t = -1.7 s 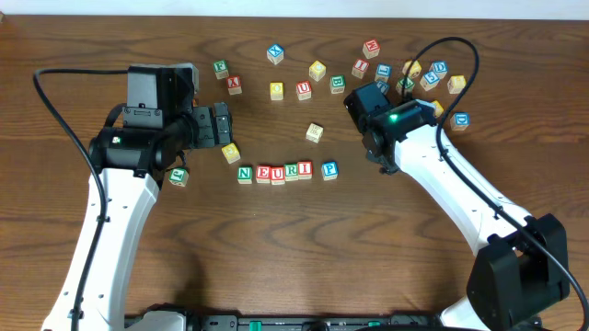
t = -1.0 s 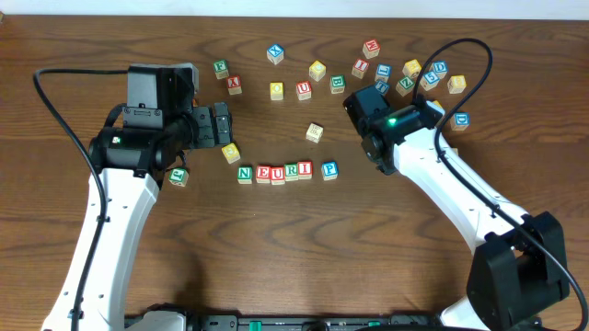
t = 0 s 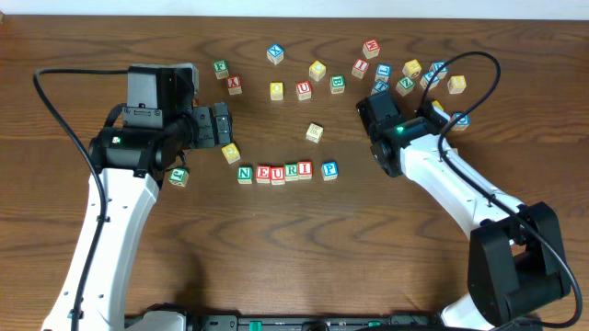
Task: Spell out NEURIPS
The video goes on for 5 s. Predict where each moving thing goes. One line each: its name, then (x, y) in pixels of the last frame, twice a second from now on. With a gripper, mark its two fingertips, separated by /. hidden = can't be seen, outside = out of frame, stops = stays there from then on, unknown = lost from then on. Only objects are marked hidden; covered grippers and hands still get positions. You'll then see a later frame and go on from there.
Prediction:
robot's right gripper: (403, 141)/(424, 158) (404, 146)/(423, 161) (403, 148)/(422, 162) (401, 149)/(420, 163) (405, 146)/(424, 159) (401, 146)/(419, 157) (405, 145)/(423, 157) (413, 149)/(430, 160) (411, 149)/(427, 161) (407, 148)/(422, 158) (404, 146)/(419, 155)

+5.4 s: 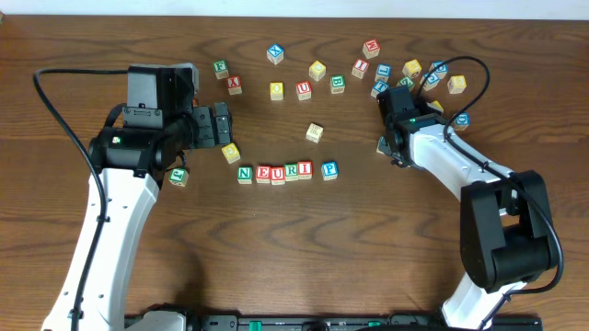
robot's right gripper: (402, 145)/(417, 152) (393, 145)/(410, 149) (400, 150)/(415, 155) (401, 153)/(412, 157) (399, 153)/(411, 158) (399, 153)/(411, 157) (399, 148)/(411, 151) (400, 149)/(409, 151) (401, 150)/(409, 152) (406, 141)/(414, 144) (390, 146)/(399, 147)

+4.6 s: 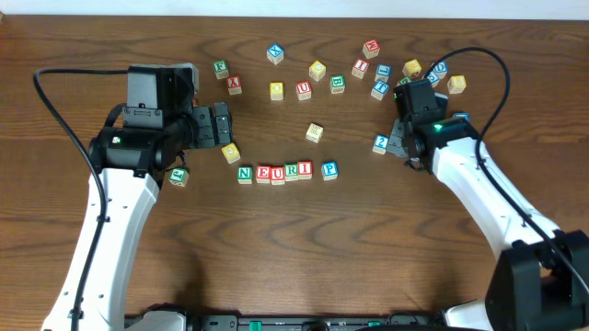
robot's right gripper: (407, 140)/(415, 142) (385, 148)/(394, 149) (365, 156)/(374, 157) (359, 161)/(367, 161) (354, 163)/(363, 163) (353, 163)/(361, 163) (352, 163)/(360, 162) (348, 166)/(356, 166) (345, 166)/(352, 166) (338, 168)/(346, 168) (339, 168)/(347, 167)

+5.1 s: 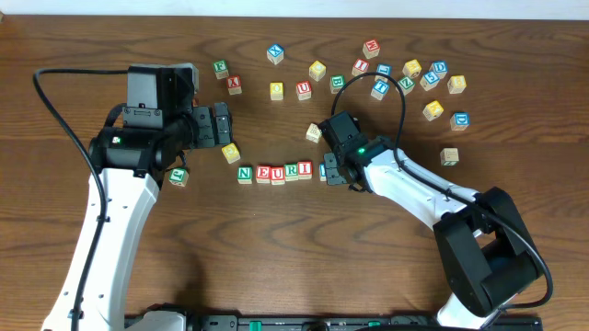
robot's right gripper: (339, 168)/(347, 167) (340, 168)/(348, 167) (340, 168)/(348, 167) (337, 169)/(352, 167) (336, 169)/(352, 167) (340, 172)/(356, 170) (336, 160)/(352, 158) (336, 152)/(353, 150) (341, 168)/(357, 166) (344, 176)/(350, 176) (349, 176)/(351, 176)

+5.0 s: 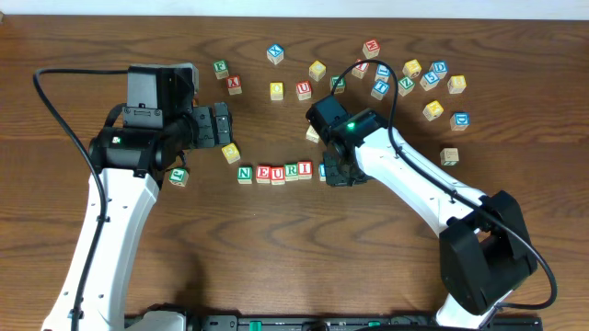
robot's left gripper: (181, 119)/(228, 117) (181, 119)/(228, 117) (181, 119)/(228, 117) (181, 115)/(228, 113) (187, 123)/(209, 121) (197, 147)/(209, 146) (201, 159)/(210, 158) (220, 177)/(229, 177) (227, 179)/(229, 179) stops
robot's right gripper: (349, 176)/(351, 176) (338, 173)/(342, 172) (385, 126)/(386, 126) (389, 122)/(389, 122) (391, 114)/(391, 114) (395, 113)/(395, 113) (394, 107)/(395, 108) (404, 105)/(406, 105) stops

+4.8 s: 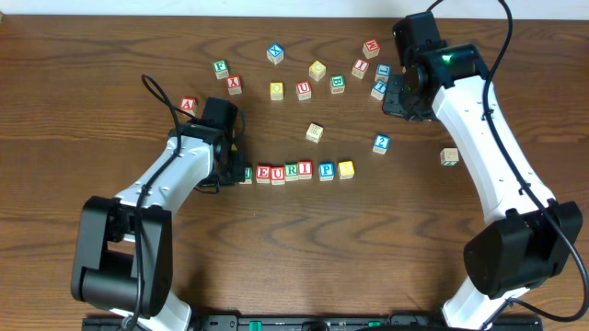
green N block: (245, 175) (245, 175) (245, 175) (245, 175) (245, 175) (247, 175) (253, 176) (259, 176) (262, 176) stops
red E block: (263, 174) (263, 174) (263, 174) (263, 174) (263, 174) (263, 174) (266, 174) (273, 174) (275, 174) stops
red U block: (278, 176) (278, 176) (278, 176) (278, 176) (278, 176) (278, 176) (280, 175) (287, 175) (289, 175) stops
green R block: (291, 172) (291, 172) (291, 172) (291, 172) (291, 172) (291, 172) (294, 172) (300, 172) (302, 172) stops
red I block: (305, 170) (305, 170) (305, 170) (305, 170) (305, 170) (305, 170) (307, 170) (313, 170) (316, 170) stops
robot's left gripper: (226, 178)/(227, 178) (226, 176)/(228, 176) (228, 172)/(229, 172) (228, 172)/(230, 172) (230, 173)/(231, 173) (234, 173)/(236, 173) (243, 175)/(245, 175) (247, 175)/(249, 175) (251, 174)/(252, 174) stops

